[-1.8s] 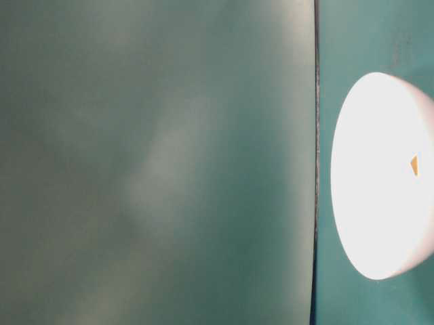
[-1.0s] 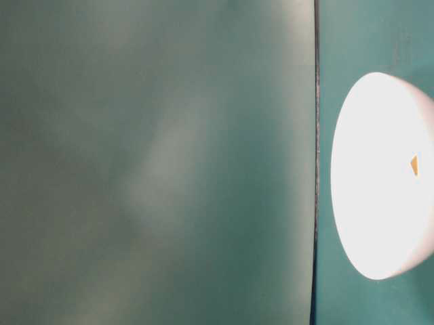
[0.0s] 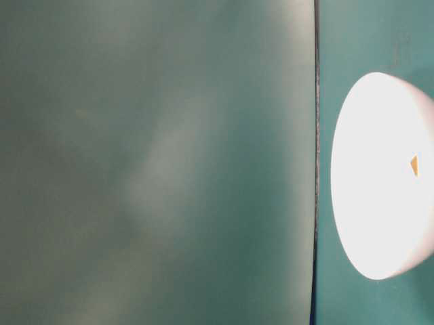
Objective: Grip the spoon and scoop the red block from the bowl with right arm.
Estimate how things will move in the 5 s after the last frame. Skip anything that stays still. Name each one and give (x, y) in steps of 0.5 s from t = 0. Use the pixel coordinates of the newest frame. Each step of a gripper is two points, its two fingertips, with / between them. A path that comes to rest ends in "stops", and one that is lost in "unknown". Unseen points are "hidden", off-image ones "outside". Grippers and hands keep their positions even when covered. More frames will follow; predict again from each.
red plastic spoon: hidden hidden (431, 37) (324, 69) (190, 109) (181, 125) (255, 124) (316, 114) (356, 90) (366, 114) (366, 164)
red block: (420, 167) (420, 167) (420, 167) (420, 167) (420, 167) (420, 167) (420, 167) (420, 167) (420, 167) (413, 191) (399, 239)
black robot gripper: outside outside outside outside (114, 53)/(130, 51) (148, 62)/(161, 60) (206, 77)/(214, 73) (258, 80)/(261, 76) (302, 65)/(303, 63) (317, 85)/(318, 83) (320, 130)/(322, 126)

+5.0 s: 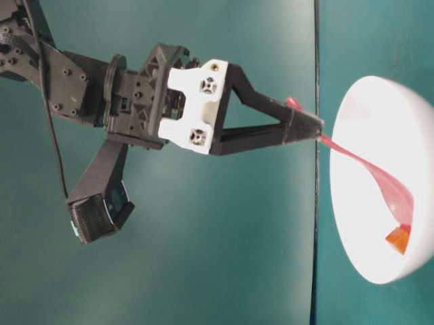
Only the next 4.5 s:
red plastic spoon: (366, 165) (362, 183) (361, 185) (367, 151) (367, 114) (340, 100) (277, 118) (210, 131) (137, 130) (104, 135)
red block: (399, 240) (395, 251) (394, 252) (396, 221) (387, 184) (353, 166) (286, 183) (216, 196) (139, 198) (101, 204)
white bowl: (387, 179) (384, 189) (384, 188) (388, 176) stops
black robot gripper: (320, 131)/(322, 127) (316, 148)/(318, 145) (314, 149)/(317, 145) (320, 110)/(323, 107) (324, 63)/(327, 59) (300, 42)/(305, 37) (234, 56)/(243, 51) (167, 66)/(179, 61) (101, 62)/(116, 58) (69, 66)/(87, 64)

